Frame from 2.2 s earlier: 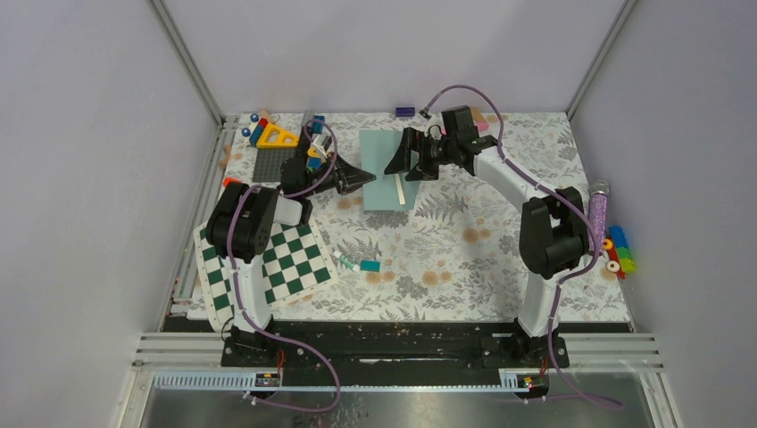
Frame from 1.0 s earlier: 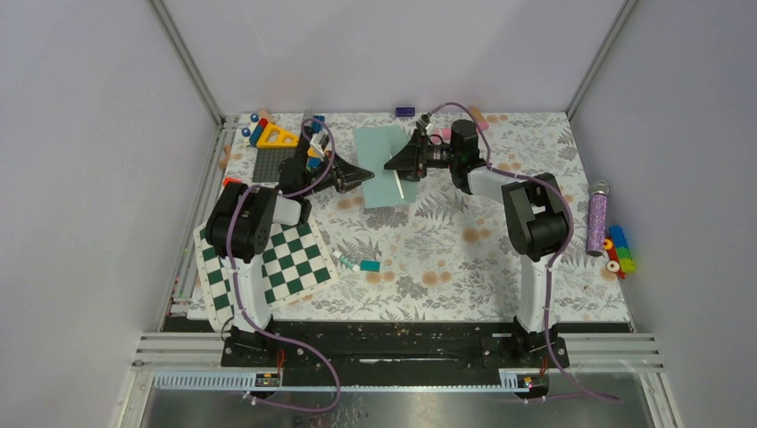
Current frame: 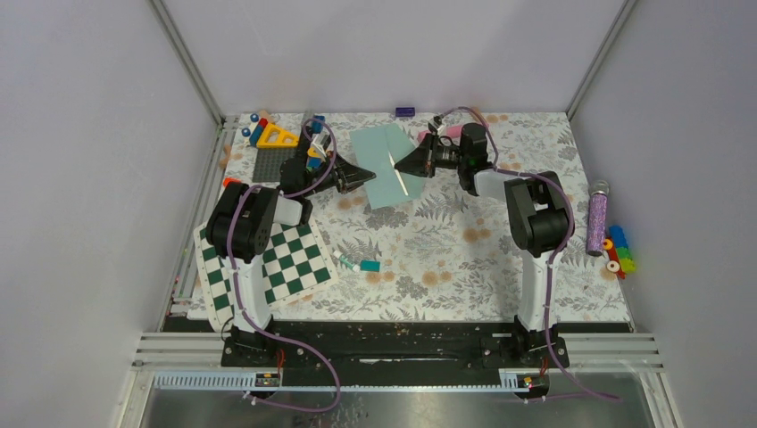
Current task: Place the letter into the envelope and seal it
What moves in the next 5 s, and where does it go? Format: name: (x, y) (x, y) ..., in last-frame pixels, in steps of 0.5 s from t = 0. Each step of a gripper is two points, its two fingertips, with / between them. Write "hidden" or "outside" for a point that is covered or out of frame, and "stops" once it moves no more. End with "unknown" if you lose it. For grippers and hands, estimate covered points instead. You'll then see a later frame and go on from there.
robot's right gripper: (395, 166)/(395, 167) (396, 165)/(396, 165) (396, 167)/(396, 167) (399, 164)/(399, 165) (393, 151)/(393, 155) (393, 157)/(393, 162) stops

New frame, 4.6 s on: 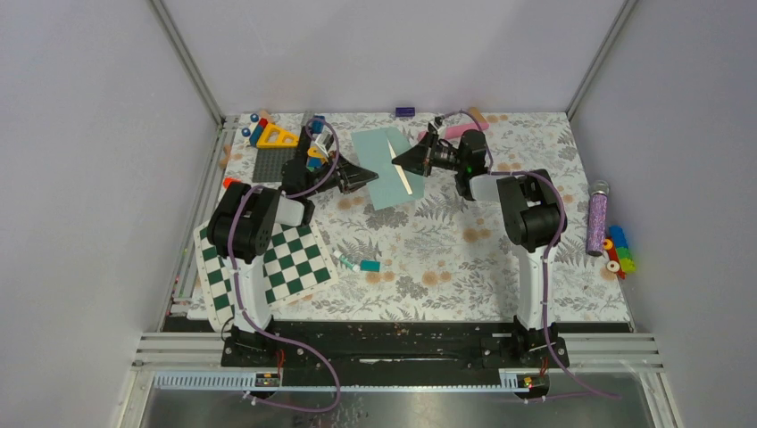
teal envelope: (388, 168) (388, 168) (389, 167) (389, 167) (389, 167) (389, 168) (389, 168) (389, 169) (392, 167) (398, 174) (403, 192)
robot's left gripper: (378, 174)/(378, 174) (378, 175)/(378, 174) (378, 175)/(378, 174) (378, 175)/(378, 174) (378, 175)/(378, 175) (378, 175)/(378, 175) (378, 175)/(378, 175) (378, 175)/(378, 175) (378, 175)/(378, 175) (389, 181)/(389, 181) (394, 190)/(394, 190)
robot's right gripper: (392, 161)/(392, 162) (393, 160)/(393, 162) (395, 161)/(395, 161) (399, 159)/(399, 159) (396, 159)/(396, 159) (394, 161)/(394, 161) (393, 161)/(393, 161) (396, 153)/(397, 162) (420, 142)/(425, 152) (420, 160)/(429, 165) (424, 178)/(432, 179)

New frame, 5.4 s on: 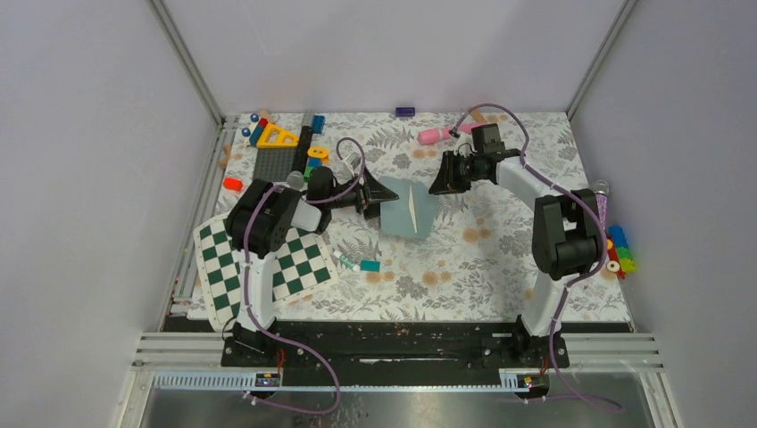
teal envelope: (407, 208) (398, 208) (388, 208) stops
robot's left gripper: (393, 208)/(398, 196) (367, 211)/(383, 200) (348, 191)/(372, 194) (344, 229)/(348, 255) (342, 247)/(342, 270) (342, 256)/(342, 260) (375, 214)/(375, 218) (393, 216)/(395, 220) stops
robot's right gripper: (430, 192)/(434, 192) (432, 199)/(444, 200) (441, 175)/(466, 164) (445, 195)/(467, 175) (454, 195)/(477, 173) (450, 189)/(473, 169) (429, 184)/(443, 175) (410, 196)/(419, 196) (403, 209)/(411, 209) (398, 214)/(403, 215) (398, 212)/(402, 213)

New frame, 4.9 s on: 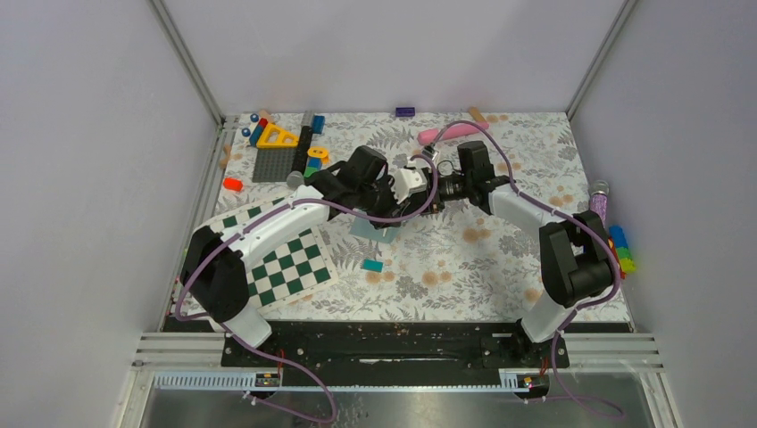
green and white glue stick: hidden hidden hidden (382, 177) (376, 180) (370, 183) (365, 184) (364, 188) (366, 189) (367, 188) (384, 177)
robot's left gripper: (398, 219)/(400, 223) (397, 217)/(399, 221) (384, 199)/(399, 227) (353, 184)/(367, 213) (357, 184)/(368, 210) (358, 183)/(368, 205) (353, 180)/(362, 197) (358, 185)/(361, 195) (360, 189)/(361, 192) stops
robot's right gripper: (399, 213)/(402, 214) (400, 215)/(402, 215) (399, 209)/(400, 210) (387, 174)/(387, 175) (382, 168)/(382, 171) (373, 175)/(373, 178) (370, 180)/(370, 182) (367, 183)/(367, 186) (368, 184)/(367, 187) (371, 182)/(370, 185) (374, 181)/(374, 183)

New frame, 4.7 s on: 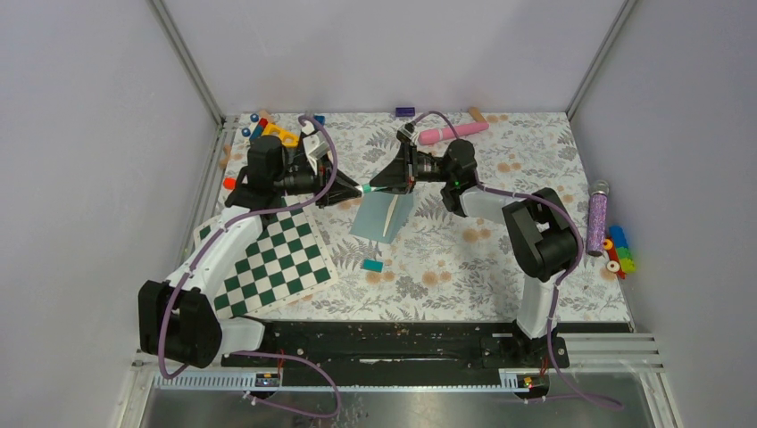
green and white glue stick: (367, 188) (393, 171) (411, 171) (439, 176) (460, 178) (459, 178) (457, 180) (424, 182) (409, 199) (399, 212) (399, 212)
robot's left gripper: (359, 188)/(360, 191) (360, 185)/(360, 187) (341, 187)/(342, 190) (344, 202)/(347, 205) (333, 205)/(336, 208) (331, 206)/(338, 213) (327, 186)/(346, 205) (376, 188)/(382, 221) (388, 194)/(393, 226) (396, 193)/(400, 221) (397, 211)/(399, 224)
robot's right gripper: (372, 182)/(371, 185) (375, 182)/(375, 184) (410, 168)/(411, 170) (441, 175)/(445, 175) (461, 176)/(466, 176) (461, 177)/(466, 177) (458, 178)/(463, 178) (431, 180)/(431, 181) (404, 199)/(403, 200) (397, 211)/(397, 212) (397, 208)/(396, 209)

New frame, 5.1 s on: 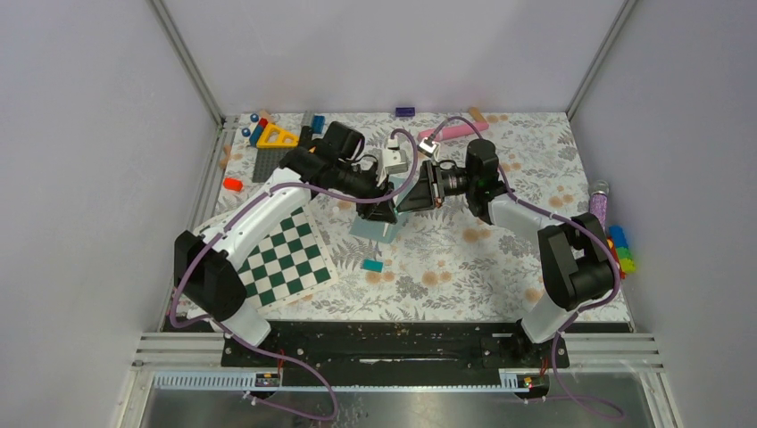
green and white glue stick: (399, 212) (400, 213) (408, 214) (407, 214) (409, 219) (409, 221) stops
robot's left gripper: (397, 212)/(398, 221) (396, 216)/(397, 220) (398, 217)/(398, 220) (398, 219)/(398, 223) (401, 224)/(401, 227) (402, 226)/(402, 229) (402, 226)/(402, 229) (402, 226)/(402, 228) (402, 226)/(402, 228) (403, 228)/(403, 231) (405, 231)/(405, 234)
robot's right gripper: (397, 209)/(396, 210) (397, 211)/(397, 213) (411, 211)/(413, 205) (419, 224)/(421, 205) (418, 223)/(418, 206) (415, 222)/(413, 210) (419, 220)/(415, 209) (427, 208)/(430, 189) (425, 248)/(423, 232) (434, 233)/(432, 215) (424, 231)/(422, 218)

